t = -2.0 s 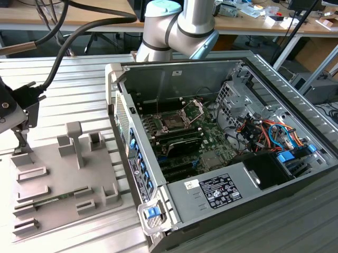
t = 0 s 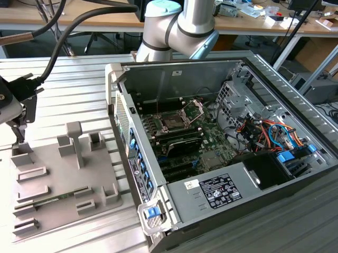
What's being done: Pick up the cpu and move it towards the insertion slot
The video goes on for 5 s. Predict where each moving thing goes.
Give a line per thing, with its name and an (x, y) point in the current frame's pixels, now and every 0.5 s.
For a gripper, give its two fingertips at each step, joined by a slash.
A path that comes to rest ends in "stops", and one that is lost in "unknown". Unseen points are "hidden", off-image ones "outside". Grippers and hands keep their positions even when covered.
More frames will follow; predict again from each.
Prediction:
square silver CPU: (0, 137) (0, 136) (0, 135) (0, 134) (0, 133) (0, 132) (0, 131) (0, 130) (0, 128) (0, 127) (0, 125)
gripper: (21, 139)/outside (20, 138)/outside (20, 137)/outside (19, 136)/outside (19, 135)/outside (18, 134)/outside (18, 133)/outside (17, 132)/outside (16, 131)/outside (15, 130)/outside (14, 128)/outside

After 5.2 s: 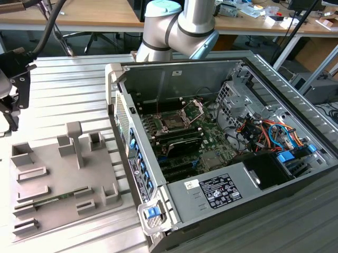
square silver CPU: (0, 125) (0, 123) (0, 122) (0, 121) (0, 121) (0, 120) (0, 120) (0, 120) (0, 119) (1, 119) (4, 118)
gripper: (14, 128)/outside (13, 126)/outside (12, 124)/outside (12, 123)/outside (12, 123)/outside (13, 123)/outside (15, 123)/outside (17, 122)/outside (20, 122)/outside (22, 122)/outside (25, 121)/outside

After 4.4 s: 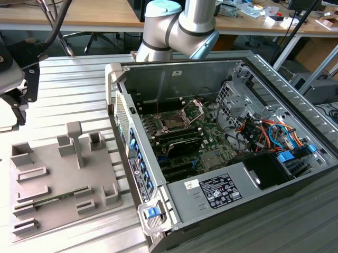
square silver CPU: (0, 119) (3, 119) (7, 118) (10, 118) (15, 117) (18, 117) (22, 116) (26, 116) (30, 116) (34, 115) (39, 114)
gripper: (21, 122)/outside (24, 121)/outside (28, 121)/outside (33, 120)/outside (37, 119)/(1, 125) (39, 119)/(4, 125) (42, 119)/(8, 124) (46, 118)/(12, 124) (49, 118)/(16, 123) (53, 117)/(19, 123) (58, 116)/(25, 122)

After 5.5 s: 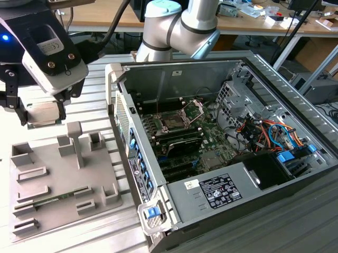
square silver CPU: (43, 114) (46, 114) (50, 113) (54, 112) (59, 112) (63, 112) (67, 111) (70, 111) (75, 110) (79, 109) (83, 109)
gripper: (61, 116)/(29, 121) (65, 115)/(33, 121) (68, 115)/(36, 120) (72, 114)/(40, 120) (75, 114)/(44, 119) (79, 113)/(48, 119) (83, 113)/(53, 118) (86, 112)/(56, 117) (89, 112)/(60, 117) (94, 111)/(65, 116) (98, 111)/(69, 115)

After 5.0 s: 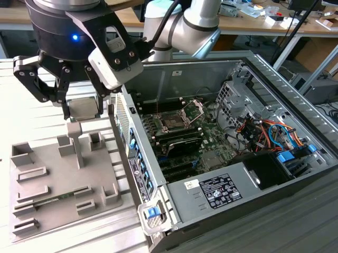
square silver CPU: (83, 109) (87, 108) (91, 108) (95, 107) (99, 107) (102, 107) (105, 106) (108, 106) (111, 105) (114, 105) (117, 105)
gripper: (98, 111)/(69, 115) (101, 110)/(73, 115) (106, 109)/(78, 114) (110, 109)/(82, 114) (113, 109)/(86, 113) (116, 108)/(89, 113) (119, 108)/(92, 112) (122, 107)/(96, 112) (125, 107)/(99, 111) (127, 107)/(101, 111) (129, 106)/(104, 110)

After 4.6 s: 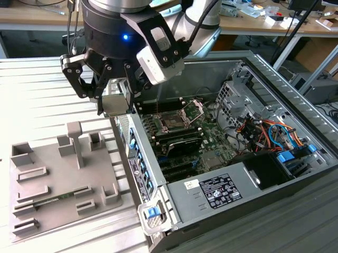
square silver CPU: (115, 105) (118, 105) (120, 104) (124, 104) (126, 104) (129, 103) (133, 103) (136, 102) (138, 102) (140, 102) (143, 102)
gripper: (127, 106)/(102, 111) (130, 106)/(104, 110) (132, 106)/(107, 110) (135, 105)/(110, 109) (138, 105)/(113, 109) (141, 104)/(117, 109) (143, 104)/(119, 108) (147, 104)/(123, 108) (148, 103)/(125, 107) (150, 103)/(127, 107) (152, 103)/(129, 107)

